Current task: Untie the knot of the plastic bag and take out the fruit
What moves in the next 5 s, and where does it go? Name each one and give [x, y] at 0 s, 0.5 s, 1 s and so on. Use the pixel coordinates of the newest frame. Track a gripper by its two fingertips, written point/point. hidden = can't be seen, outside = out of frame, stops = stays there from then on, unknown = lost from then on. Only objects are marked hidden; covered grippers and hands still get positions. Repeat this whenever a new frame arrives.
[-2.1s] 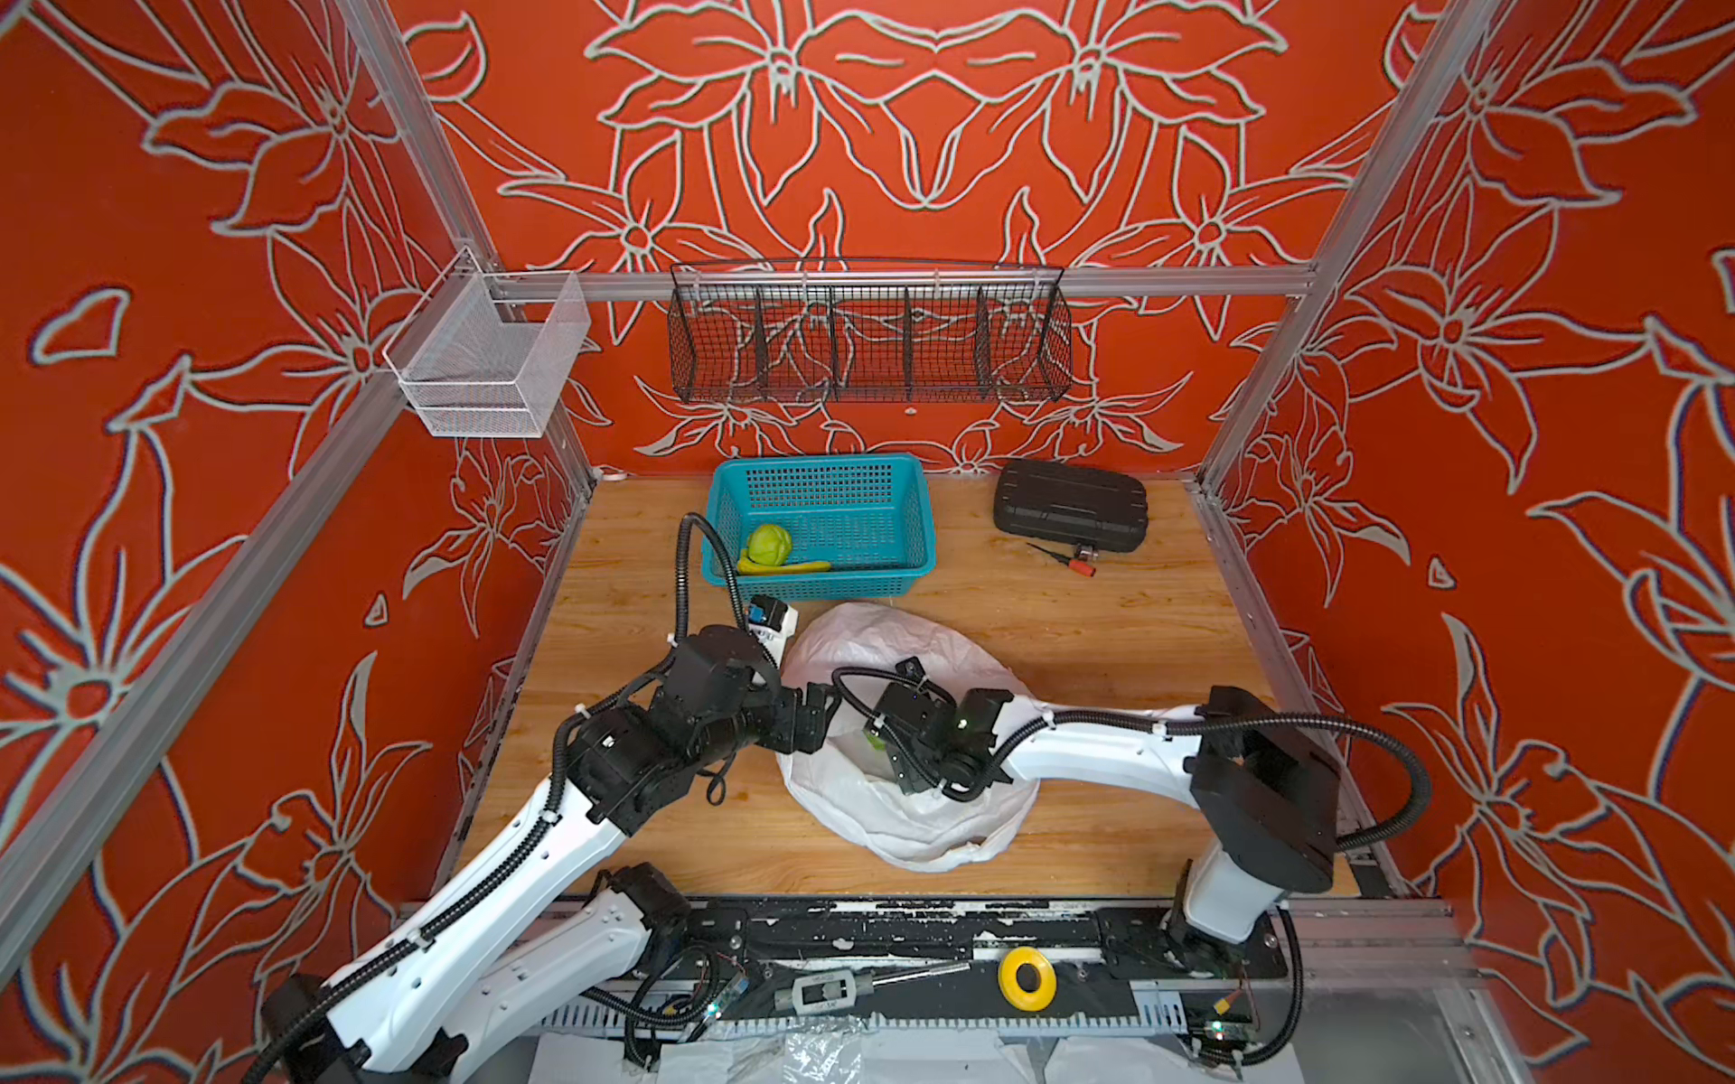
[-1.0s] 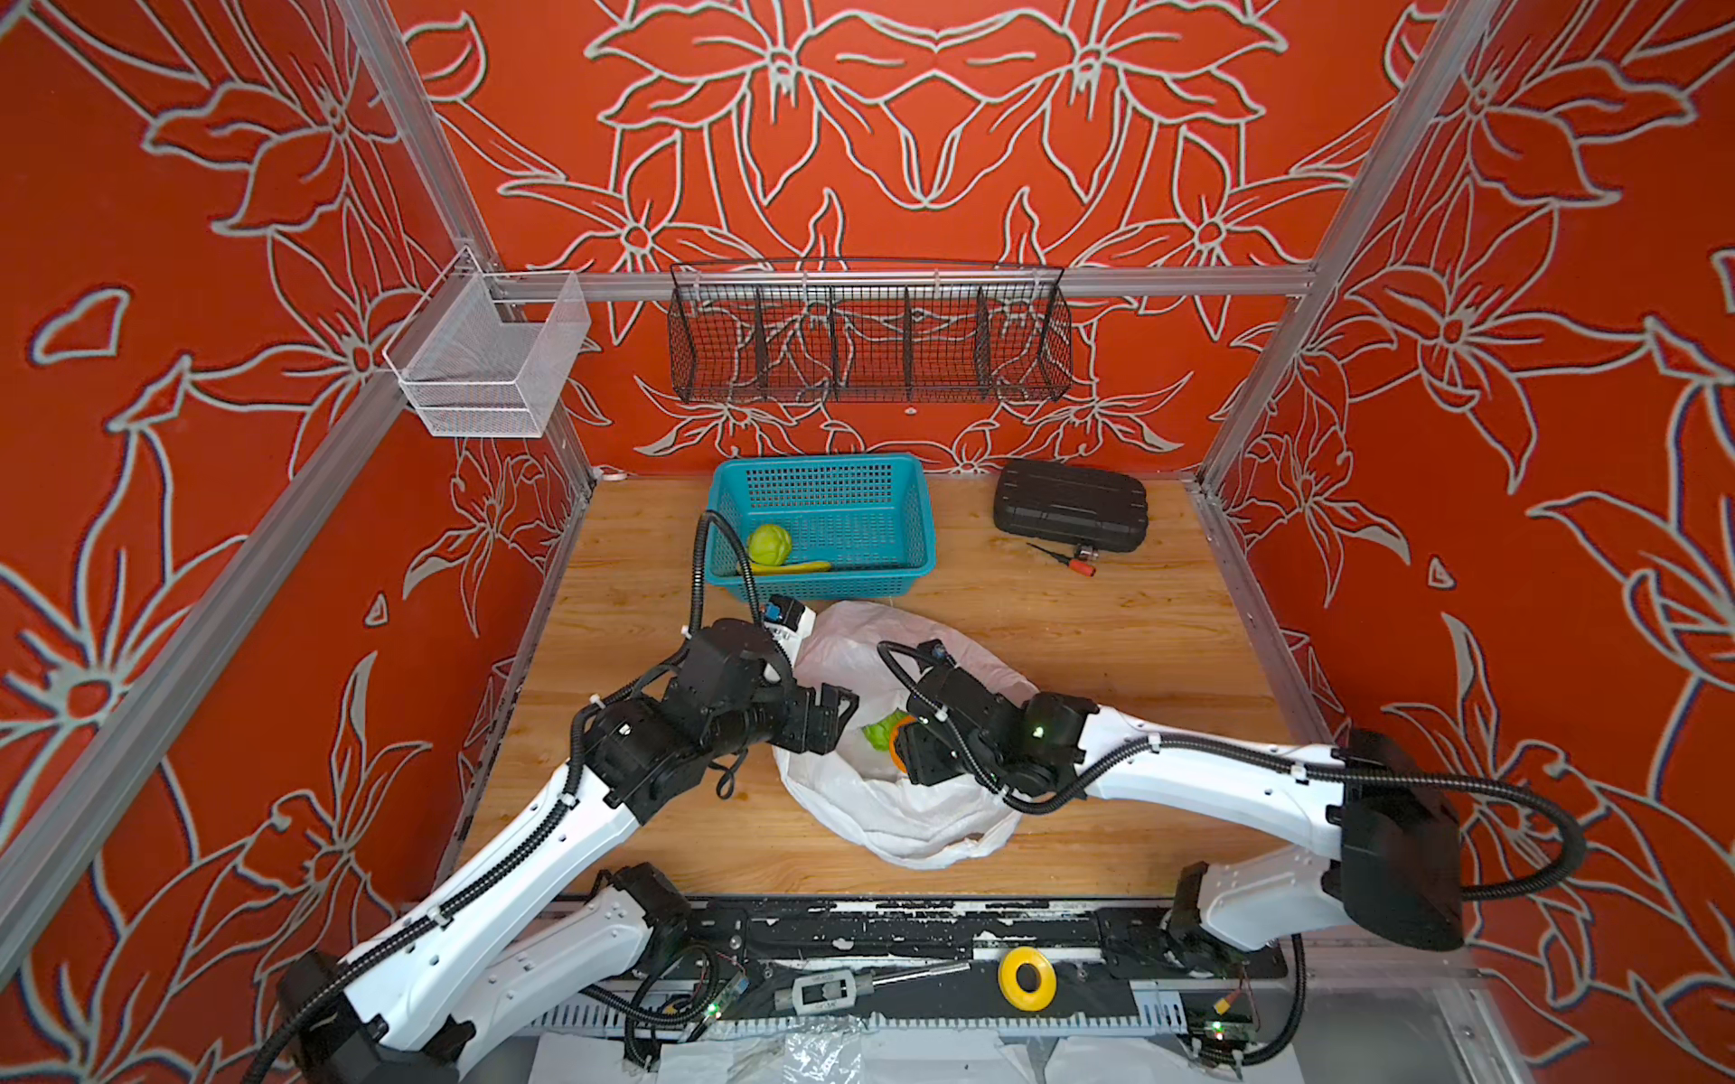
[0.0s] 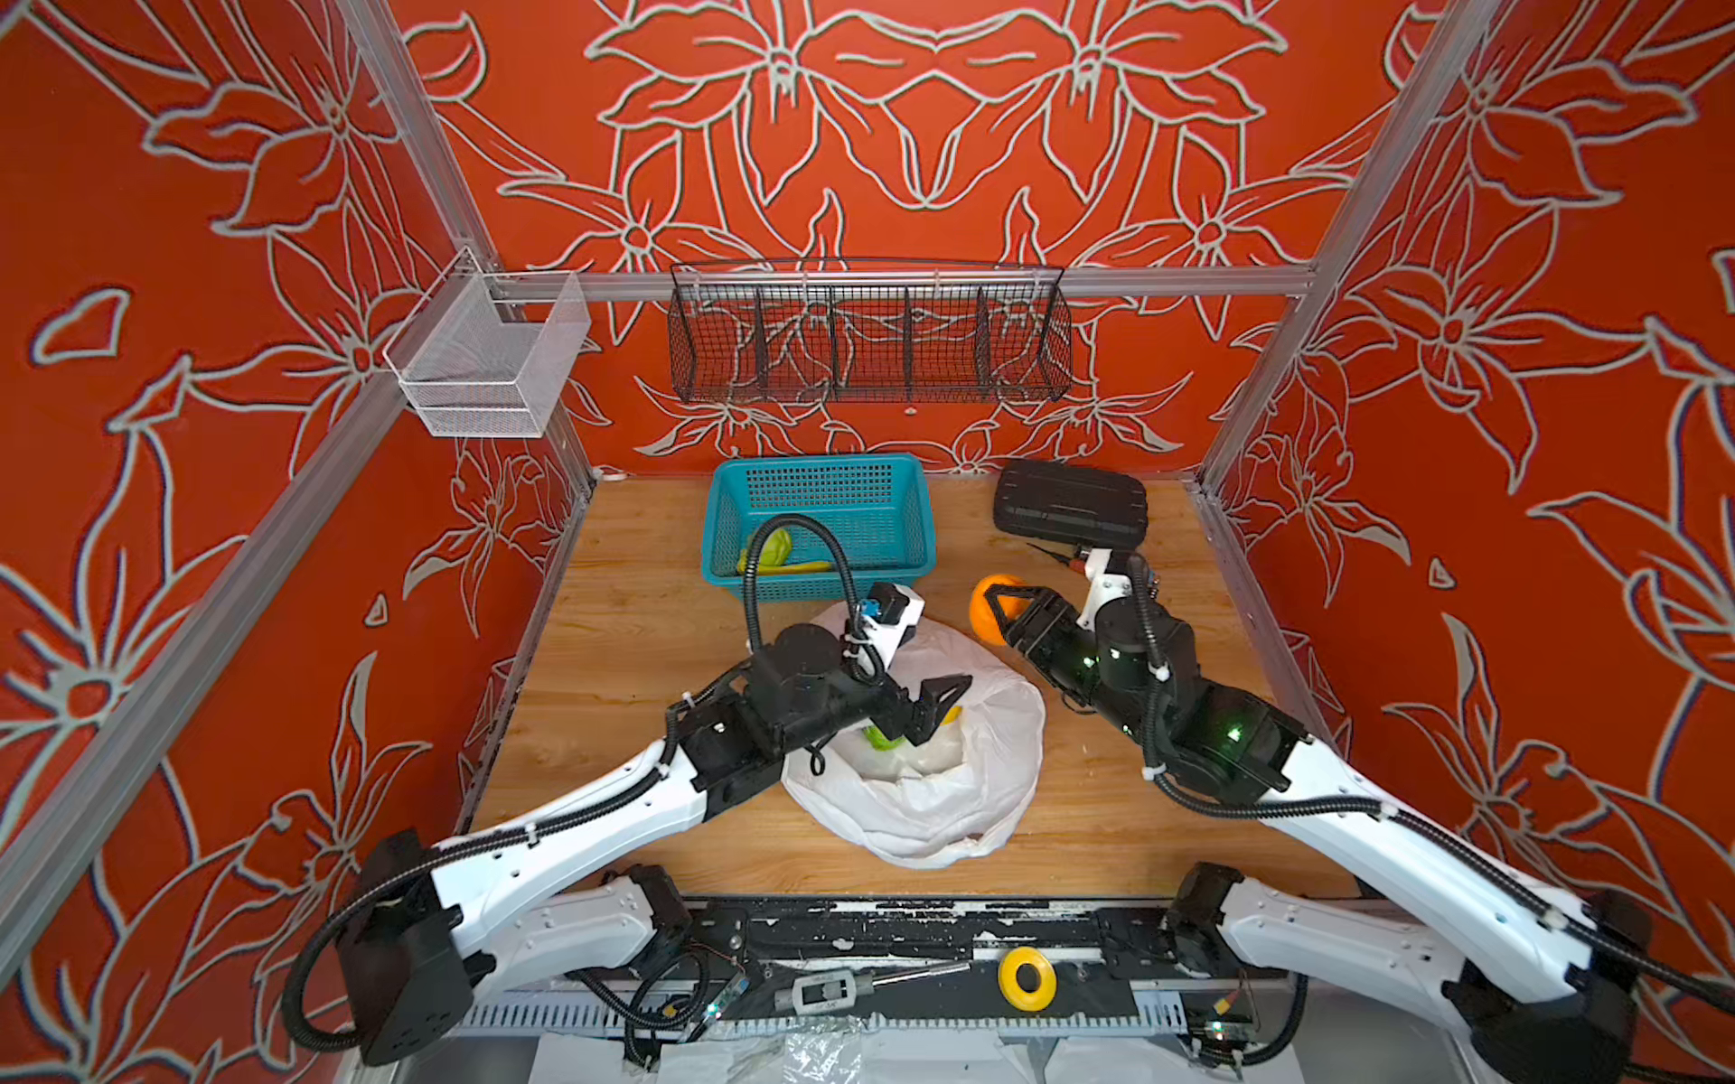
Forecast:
orange: [998, 607] [989, 607] [1003, 593] [973, 554] [917, 525] [860, 516] [846, 515] stops
left gripper: [971, 677]/[941, 715] [1019, 645]/[984, 623] [1030, 612]/[992, 591] [1000, 570]/[962, 546] [941, 532]/[907, 525] [879, 510]/[852, 530] [859, 501]/[838, 534] [859, 499]/[835, 539] [851, 493]/[827, 539] [854, 514]/[830, 555] [870, 626]/[855, 632]
right gripper: [989, 591]/[1009, 634] [984, 585]/[1000, 631] [995, 580]/[1014, 621] [1033, 582]/[1060, 635] [1056, 598]/[1082, 656] [1053, 618]/[1074, 675] [1060, 629]/[1079, 688] [1074, 631]/[1090, 691] [1068, 631]/[1084, 694] [1002, 654]/[1024, 705] [954, 686]/[982, 729]

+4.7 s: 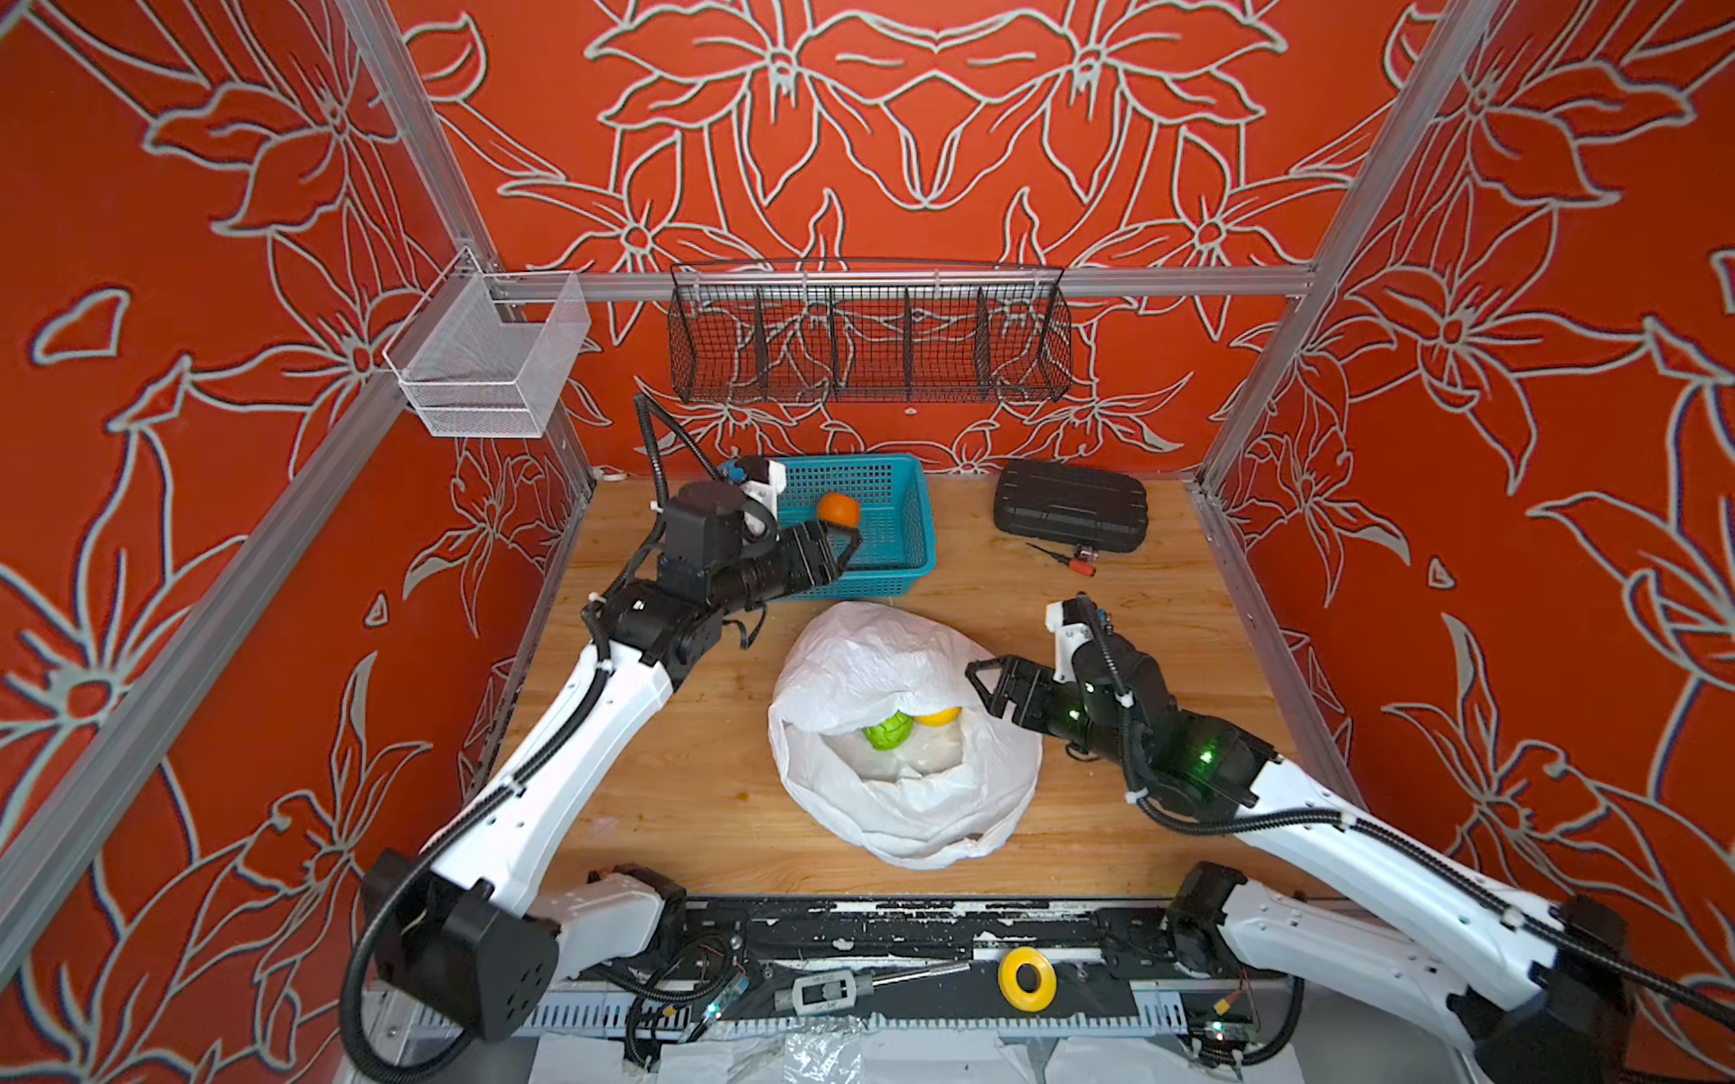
green fruit: [889, 726] [889, 726] [889, 726] [889, 726] [889, 726] hidden [895, 729] [920, 729] [949, 676] [979, 623] [968, 629]
left gripper: [859, 534]/[838, 569] [877, 687]/[867, 674] [885, 731]/[881, 708] [886, 712]/[883, 697] [884, 704]/[879, 690] [879, 699]/[873, 686] [872, 683]/[866, 672] [885, 681]/[875, 667] [906, 697]/[874, 667] [927, 713]/[873, 667] [973, 680]/[919, 612]
right gripper: [968, 667]/[992, 713] [945, 700]/[975, 740] [912, 731]/[943, 766] [884, 731]/[909, 768] [868, 710]/[887, 750] [861, 702]/[880, 740] [873, 711]/[892, 751] [903, 716]/[923, 756] [931, 664]/[955, 703] [960, 612]/[987, 650] [951, 604]/[981, 650]

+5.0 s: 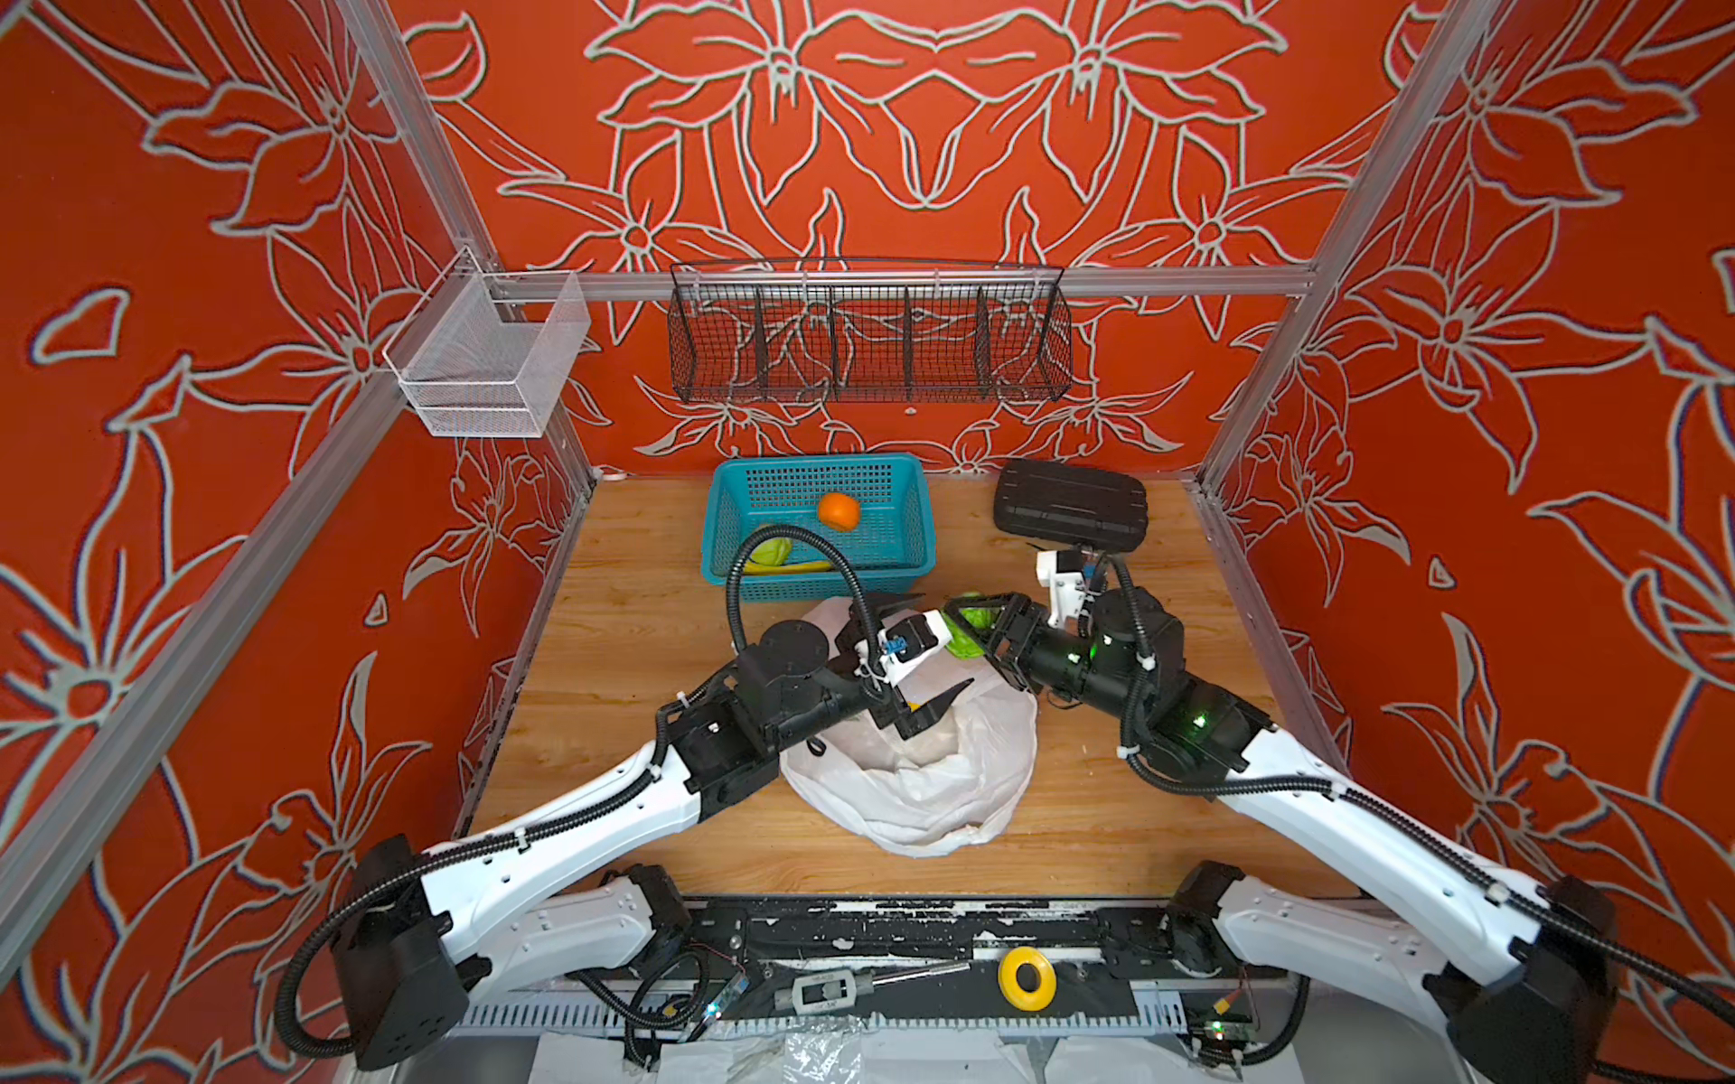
green fruit: [968, 629] [968, 626] [948, 595] hidden hidden hidden hidden hidden [870, 550] stops
left gripper: [973, 680]/[919, 612] [979, 653]/[938, 593] [961, 626]/[922, 576] [935, 598]/[901, 564] [903, 569]/[876, 555] [871, 540]/[851, 546] [871, 542]/[851, 554] [876, 546]/[855, 562] [882, 566]/[858, 583] [886, 662]/[864, 655] [865, 713]/[855, 691]
right gripper: [951, 604]/[981, 650] [951, 599]/[984, 650] [963, 591]/[996, 648] [969, 598]/[1002, 655] [971, 614]/[1003, 668] [973, 631]/[1005, 680] [979, 638]/[1010, 688] [984, 644]/[1015, 696] [972, 669]/[1007, 717] [942, 719]/[980, 759] [908, 744]/[941, 780]

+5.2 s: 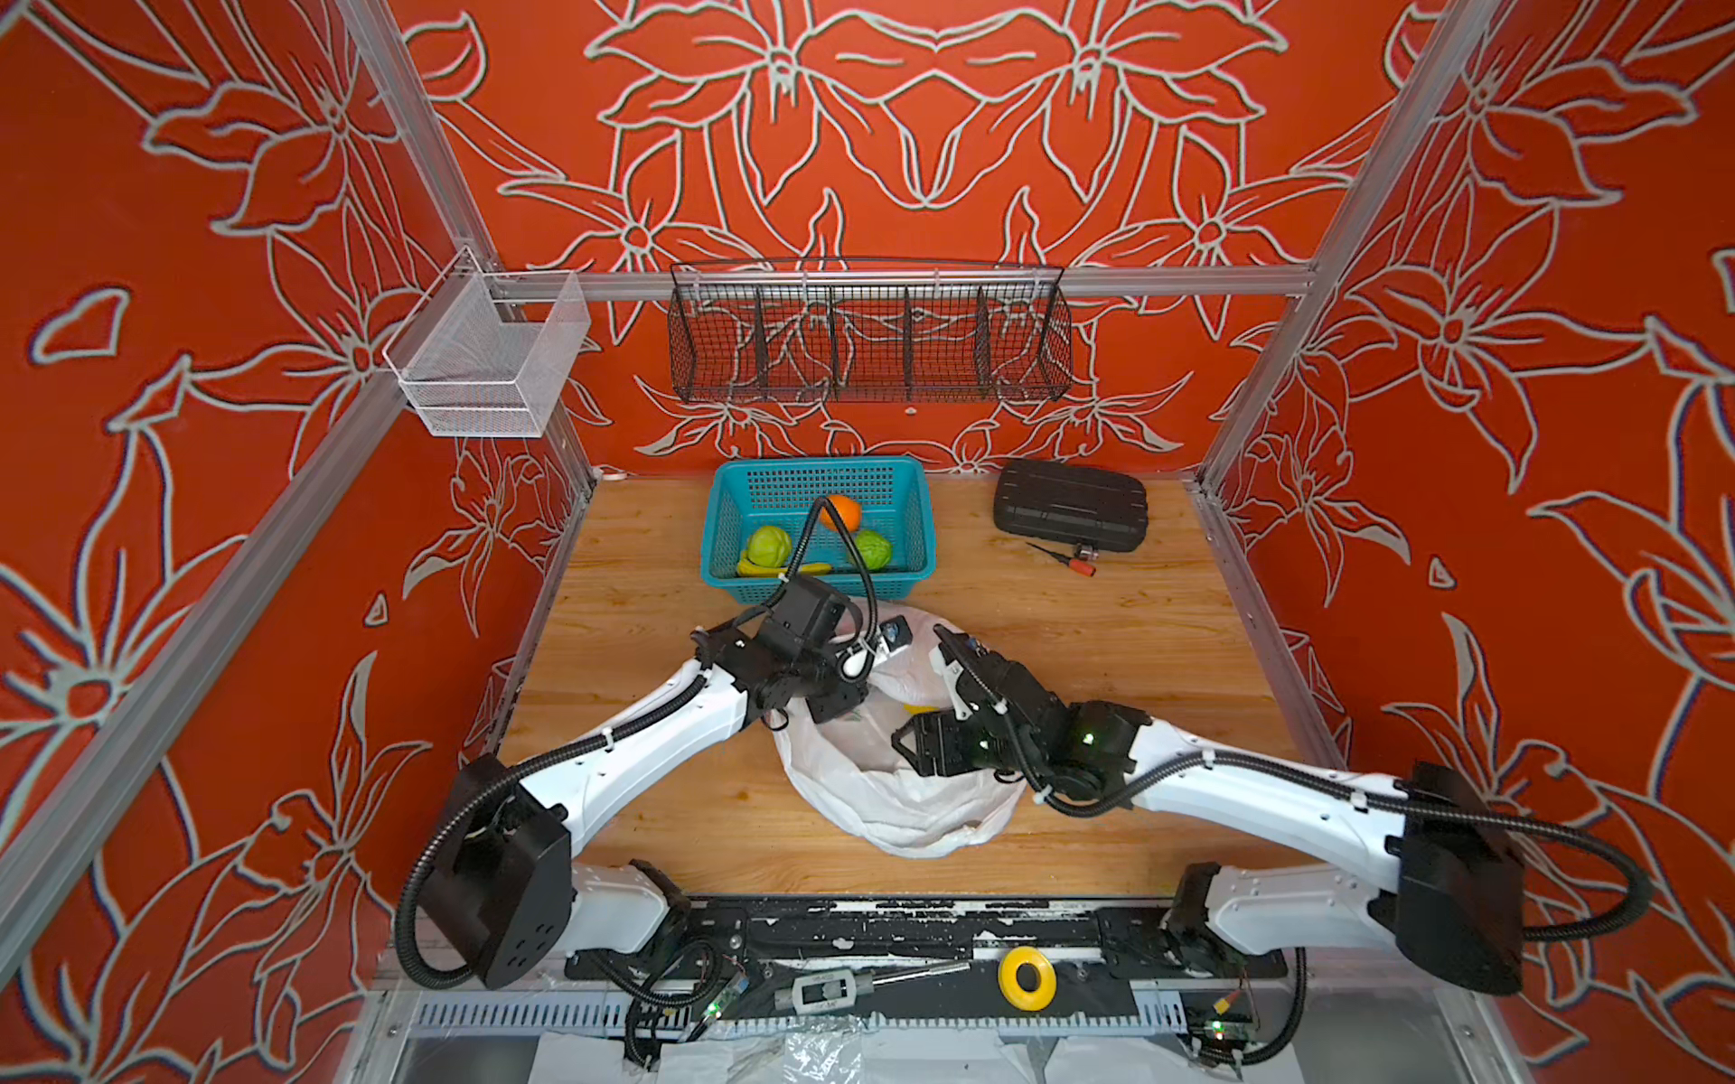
yellow fruit: [924, 696] [919, 677] hidden hidden [913, 681] [922, 683] [957, 604] [954, 547] [942, 537] [931, 506] [899, 491]
left gripper: [865, 694]/[859, 680] [859, 650]/[854, 640] [857, 648]/[851, 637] [857, 650]/[852, 639] [859, 658]/[854, 647] [859, 656]/[854, 645] [900, 642]/[870, 612] [951, 591]/[889, 561] [962, 568]/[912, 530] [955, 539]/[908, 501] [919, 501]/[895, 473]
right gripper: [892, 734]/[919, 772] [876, 707]/[895, 751] [876, 675]/[884, 721] [892, 670]/[896, 718] [894, 677]/[906, 716] [903, 686]/[922, 718] [941, 599]/[965, 637] [941, 537]/[971, 572] [936, 526]/[963, 564] [956, 528]/[995, 581] [980, 536]/[1013, 588]

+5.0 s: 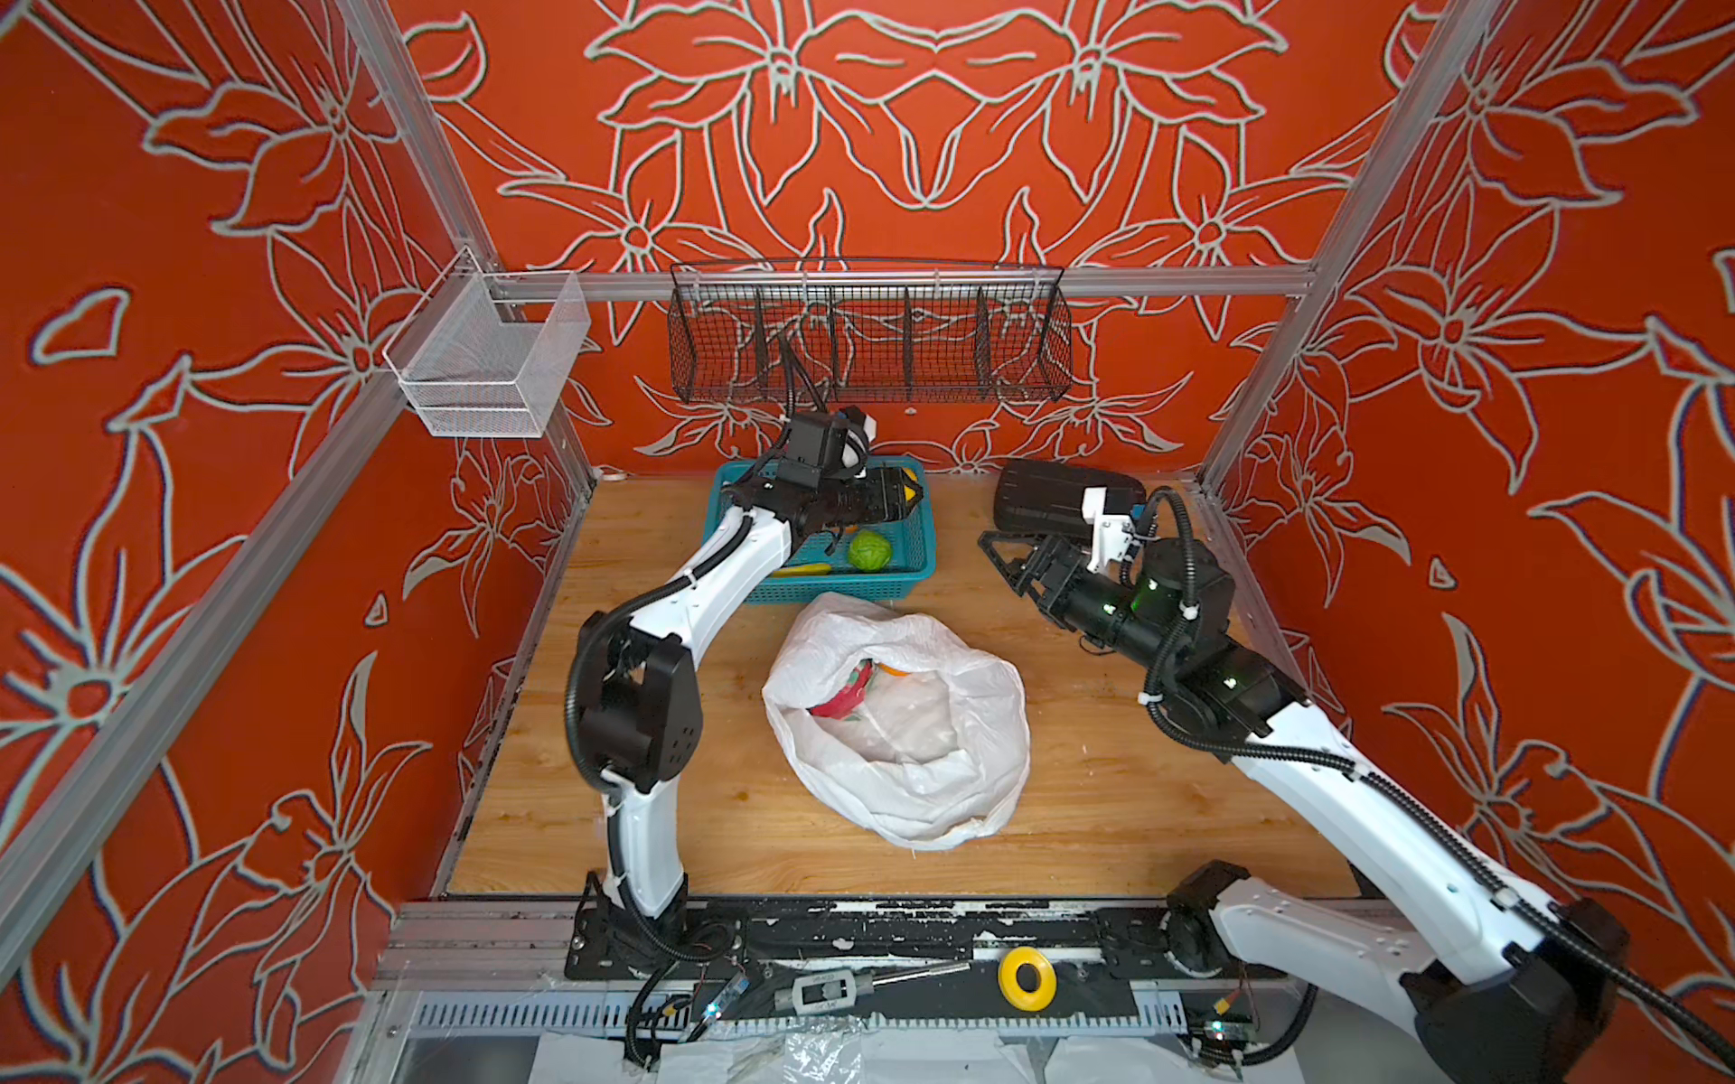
left gripper: [916, 499]/[895, 472] [900, 511]/[868, 536] [906, 490]/[876, 529] [908, 480]/[878, 531] [900, 486]/[868, 534] [898, 497]/[874, 534] [896, 592]/[869, 600] [893, 702]/[863, 678] [876, 698]/[868, 682] [876, 675]/[870, 662] [874, 654]/[869, 643]
right gripper: [981, 537]/[1014, 588] [985, 554]/[1017, 603] [998, 566]/[1030, 618] [998, 566]/[1030, 618] [996, 567]/[1029, 618] [973, 571]/[1007, 616] [952, 593]/[987, 631] [932, 618]/[968, 650] [929, 627]/[964, 661] [915, 672]/[950, 713] [873, 702]/[903, 744]

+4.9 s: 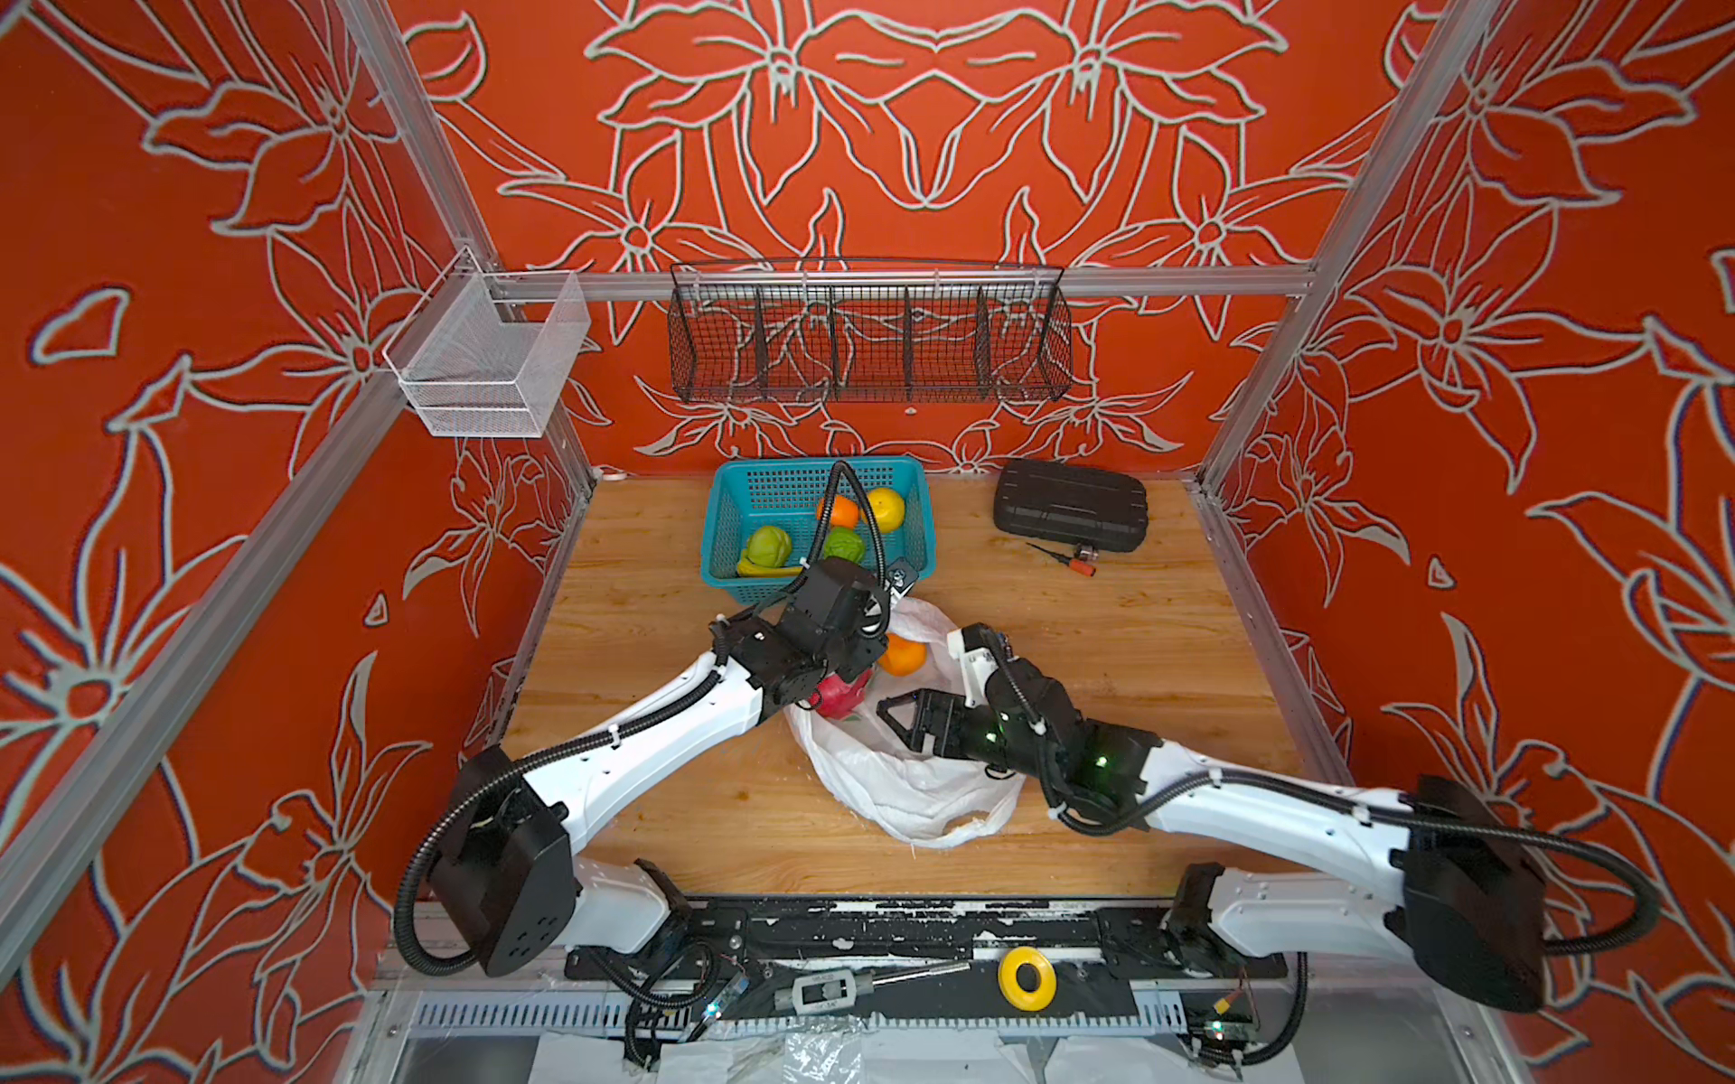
pink dragon fruit: [838, 686] [832, 686] [829, 686] [828, 686] [827, 686] [843, 694] [859, 718] [869, 743] [876, 760] [921, 702] [966, 644]
right gripper: [878, 705]/[911, 748] [854, 690]/[872, 730] [839, 681]/[849, 719] [835, 677]/[846, 715] [831, 673]/[842, 711] [843, 683]/[862, 715] [848, 711]/[874, 745] [852, 744]/[886, 780] [857, 776]/[900, 814] [905, 709]/[943, 753] [953, 643]/[986, 691]

